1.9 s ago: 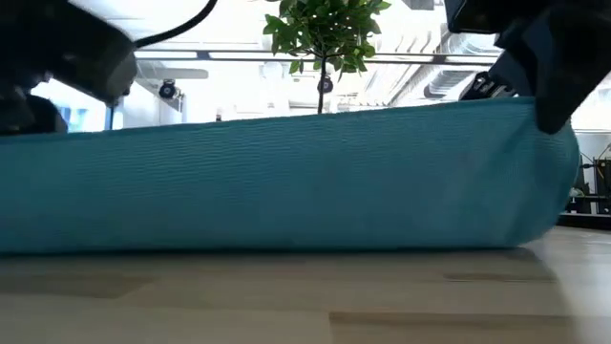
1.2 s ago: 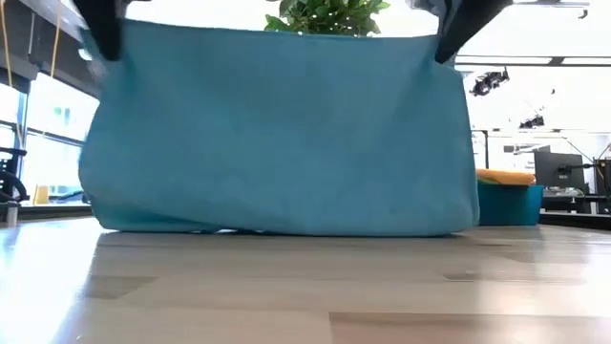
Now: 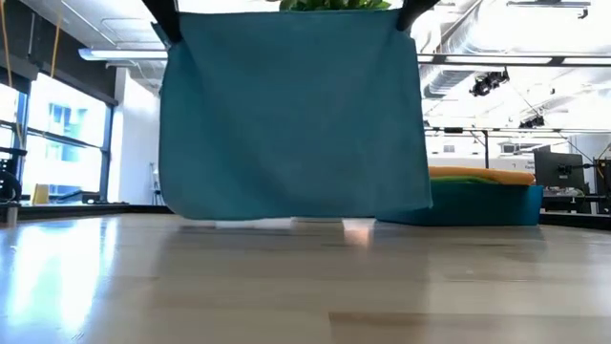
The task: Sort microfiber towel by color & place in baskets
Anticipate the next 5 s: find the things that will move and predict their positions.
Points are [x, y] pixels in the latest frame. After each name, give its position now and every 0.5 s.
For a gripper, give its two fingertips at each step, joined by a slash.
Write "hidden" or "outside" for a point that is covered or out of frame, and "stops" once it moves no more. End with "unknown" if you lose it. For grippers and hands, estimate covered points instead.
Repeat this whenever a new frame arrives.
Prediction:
teal microfiber towel: [292, 117] [284, 139] [277, 162] [274, 174] [301, 167] [301, 194] [301, 208] [301, 219] [301, 229] stops
robot's left gripper: [178, 37]/[178, 37] [190, 41]/[190, 41] [141, 94]/[141, 94] [19, 169]/[19, 169] outside [88, 149]/[88, 149] [133, 175]/[133, 175] [152, 180]/[152, 181] [156, 186]/[156, 189] [115, 178]/[109, 187] [129, 192]/[115, 193]
robot's right gripper: [399, 32]/[399, 32] [392, 41]/[392, 41] [414, 98]/[414, 98] [506, 129]/[506, 129] outside [497, 154]/[497, 154] [465, 171]/[465, 171] [456, 186]/[456, 186] [467, 189]/[464, 188] [475, 186]/[477, 189] [488, 184]/[501, 191]

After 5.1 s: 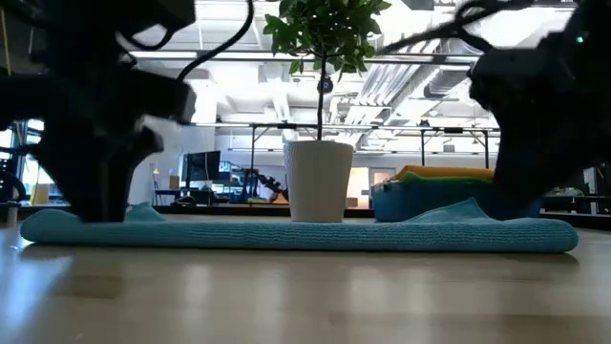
teal microfiber towel: [301, 232] [311, 233] [313, 233] [362, 231] [410, 229] [458, 226] [462, 219] [466, 213] [447, 210] [402, 214] [384, 212]
robot's left gripper: [122, 211]/[108, 213] [124, 228]/[109, 228] [123, 231]/[112, 230] [144, 211]/[137, 208] [188, 145]/[185, 132] [199, 93]/[198, 78] [210, 22]/[209, 0] outside outside outside outside
robot's right gripper: [495, 196]/[510, 203] [509, 223]/[538, 236] [520, 228]/[551, 241] [523, 248]/[540, 255] [555, 247]/[556, 247] outside outside [525, 130]/[525, 130] [416, 148]/[416, 148] [327, 157]/[327, 157] [303, 155]/[307, 158]

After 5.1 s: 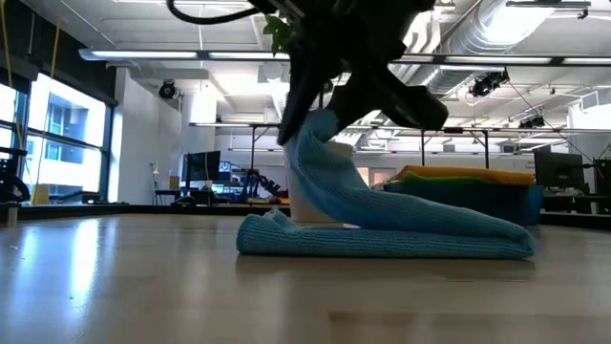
teal microfiber towel: [380, 212] [377, 218] [375, 224] [372, 229] stops
robot's right gripper: [291, 147]/[303, 155] [274, 111]/[298, 136] [348, 159]/[347, 162] [369, 227]/[365, 218] [447, 226]/[433, 214] [483, 168]/[477, 158] [488, 110]/[491, 103] [459, 107]/[476, 122] [422, 141]/[451, 173] [425, 158]/[460, 189] [430, 191]/[468, 219]

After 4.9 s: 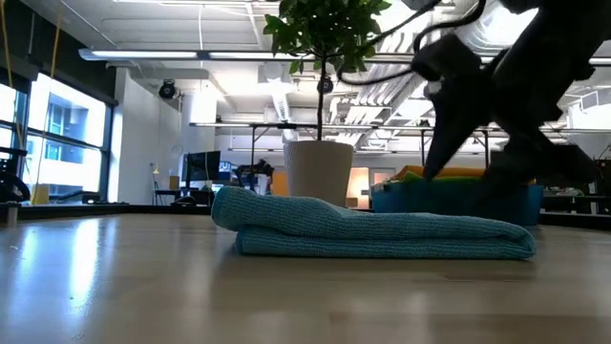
teal microfiber towel: [372, 229] [371, 230] [370, 230] [368, 230] [364, 230] [371, 225] [395, 212] [404, 187] [404, 160] [421, 151] [437, 141]
robot's right gripper: [428, 174]/[464, 203] [436, 214]/[476, 240] [449, 204]/[487, 230] [450, 213]/[490, 237] [430, 221]/[469, 248] [439, 244]/[455, 254] [442, 227]/[443, 227] [431, 144]/[431, 144] [407, 116]/[407, 116] [428, 119]/[428, 119] [448, 109]/[448, 109]

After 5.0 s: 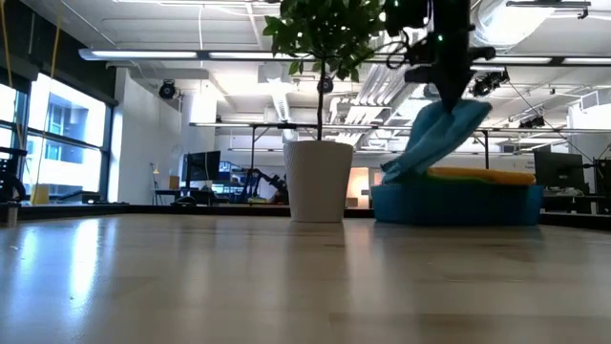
teal microfiber towel: [437, 141] [443, 161] stops
robot's left gripper: outside outside outside outside outside outside outside outside [207, 35]/[211, 26] [238, 62]/[233, 51] [172, 84]/[165, 74]
robot's right gripper: [448, 109]/[448, 109] [466, 152]/[466, 152] [471, 161]/[479, 153] [467, 124]/[477, 119] [443, 98]/[448, 109] [457, 92]/[461, 104] [446, 99]/[449, 113] [448, 116]/[451, 131] [458, 146]/[461, 159] stops

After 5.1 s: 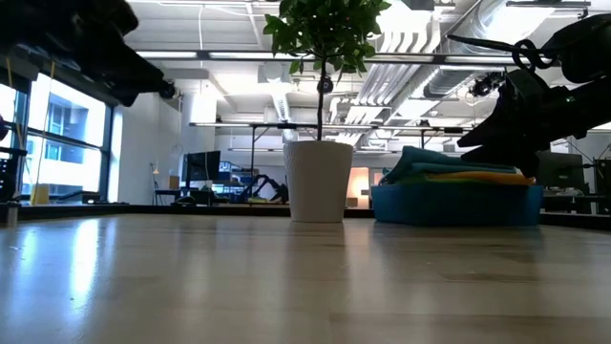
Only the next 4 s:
robot's left gripper: [170, 81]/[164, 71] [165, 87]/[164, 75] [162, 108]/[163, 96] stops

